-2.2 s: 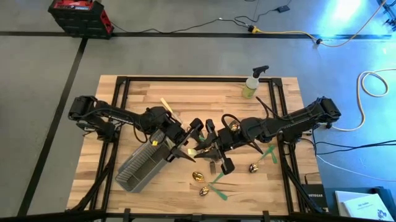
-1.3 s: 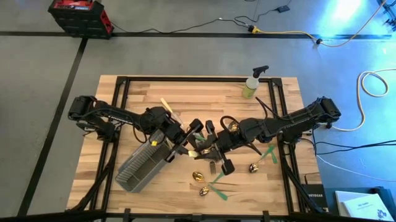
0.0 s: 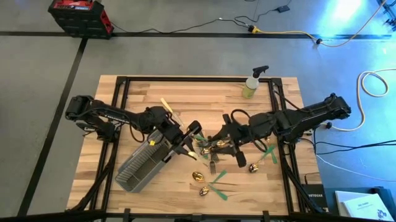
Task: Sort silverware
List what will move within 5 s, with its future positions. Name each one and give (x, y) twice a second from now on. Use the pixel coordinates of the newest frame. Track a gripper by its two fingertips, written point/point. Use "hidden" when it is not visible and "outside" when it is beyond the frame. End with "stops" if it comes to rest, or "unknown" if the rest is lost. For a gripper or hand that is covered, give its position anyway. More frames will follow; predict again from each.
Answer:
cream-handled knife: (199, 159) (205, 154) (211, 149) (213, 147) (213, 147) (212, 148) (210, 150) (208, 152) (206, 154) (212, 145) (217, 135)
robot's left gripper: (197, 158)/(197, 158) (201, 154)/(201, 154) (201, 150)/(201, 150) (201, 149)/(201, 149) (202, 148)/(202, 148) (202, 147)/(202, 147) (201, 147)/(201, 147) (201, 147)/(201, 147) (202, 147)/(202, 147) (203, 147)/(201, 151) (203, 152)/(198, 164)
robot's right gripper: (211, 152)/(209, 143) (224, 154)/(222, 145) (219, 149)/(217, 142) (215, 153)/(213, 147) (210, 159)/(209, 150) (203, 145)/(203, 137) (202, 151)/(202, 143) (202, 150)/(202, 145) (202, 150)/(202, 149) (218, 144)/(218, 142) (223, 139)/(224, 138)

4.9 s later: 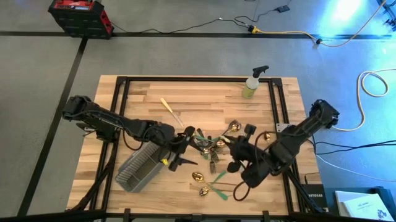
cream-handled knife: (217, 136) (217, 132) (213, 130) (209, 131) (205, 131) (203, 130) (201, 127) (201, 124) (199, 123) (198, 126) (197, 129)
robot's left gripper: (202, 152)/(197, 164) (206, 139)/(205, 151) (208, 130)/(208, 144) (207, 124)/(208, 137) (208, 124)/(208, 135) (207, 120)/(208, 128) (207, 124)/(207, 125) (206, 120)/(206, 121) (205, 120)/(205, 120) (204, 126)/(204, 126) (204, 131)/(204, 131)
robot's right gripper: (223, 139)/(224, 137) (220, 135)/(221, 134) (218, 131)/(219, 130) (216, 132)/(217, 131) (211, 130)/(212, 129) (210, 130)/(211, 129) (209, 130)/(210, 129) (207, 134)/(212, 128) (212, 153)/(217, 143) (214, 164)/(217, 156) (214, 171)/(215, 165)

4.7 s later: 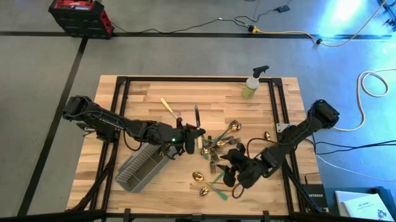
cream-handled knife: (198, 128) (197, 130) (196, 134) (196, 136) (196, 136) (196, 136) (196, 137) (196, 137) (196, 137) (198, 134) (204, 128)
robot's left gripper: (205, 131)/(204, 130) (204, 132)/(203, 132) (202, 138)/(202, 137) (201, 141)/(201, 140) (201, 140)/(201, 140) (201, 140)/(201, 140) (202, 140)/(202, 140) (202, 141)/(201, 140) (201, 145)/(200, 143) (202, 145)/(199, 141) (199, 140)/(196, 135)
robot's right gripper: (217, 165)/(220, 158) (211, 175)/(210, 170) (208, 157)/(208, 153) (203, 147)/(203, 143) (196, 145)/(196, 138) (193, 149)/(192, 141) (190, 150)/(190, 149) (190, 150)/(190, 149) (191, 150)/(191, 149) (191, 148)/(190, 147) (197, 143)/(197, 142)

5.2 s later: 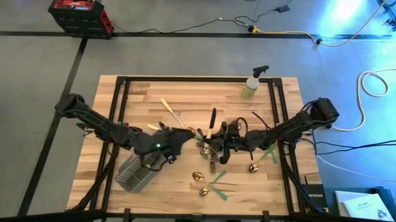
cream-handled knife: (210, 127) (202, 131) (187, 134) (172, 132) (167, 130) (165, 128) (164, 126) (162, 126) (161, 128) stops
robot's left gripper: (194, 134)/(191, 131) (160, 104)/(163, 112) (148, 115)/(151, 123) (151, 119)/(154, 127) (149, 116)/(152, 124) stops
robot's right gripper: (203, 139)/(203, 138) (203, 138)/(203, 137) (180, 147)/(181, 146) (170, 142)/(170, 141) (165, 138)/(165, 137) (165, 136)/(165, 135) (166, 134)/(166, 132) (165, 134)/(166, 132) (165, 137)/(166, 135) stops

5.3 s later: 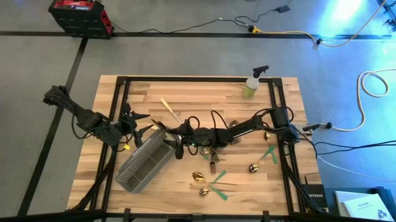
robot's left gripper: (150, 116)/(154, 124) (151, 116)/(154, 124) (150, 113)/(154, 122) (147, 108)/(151, 114) (154, 111)/(157, 117) (156, 111)/(159, 117) (158, 111)/(160, 117) (160, 116)/(162, 122) (161, 115)/(163, 121) (161, 135)/(161, 141) (157, 160)/(154, 167)
robot's right gripper: (163, 139)/(167, 131) (163, 139)/(167, 130) (166, 140)/(169, 132) (170, 147)/(171, 139) (175, 151)/(176, 143) (175, 151)/(176, 143) (176, 152)/(177, 143) (176, 152)/(177, 143) (187, 160)/(188, 152) (200, 182)/(199, 174) (204, 181)/(206, 174)

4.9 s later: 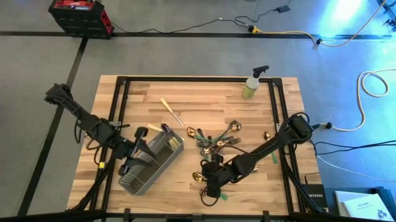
robot's left gripper: (156, 158)/(152, 165) (155, 177)/(149, 183) (147, 186)/(141, 191) (147, 186)/(141, 191) (148, 185)/(141, 191) stops
robot's right gripper: (204, 181)/(206, 174) (204, 182)/(206, 175) (200, 182)/(203, 175) (200, 184)/(202, 177) (201, 183)/(203, 176) (199, 185)/(202, 178) (202, 185)/(206, 179) (203, 184)/(207, 178) (204, 181)/(204, 181) (204, 180)/(204, 180) (198, 181)/(198, 181)

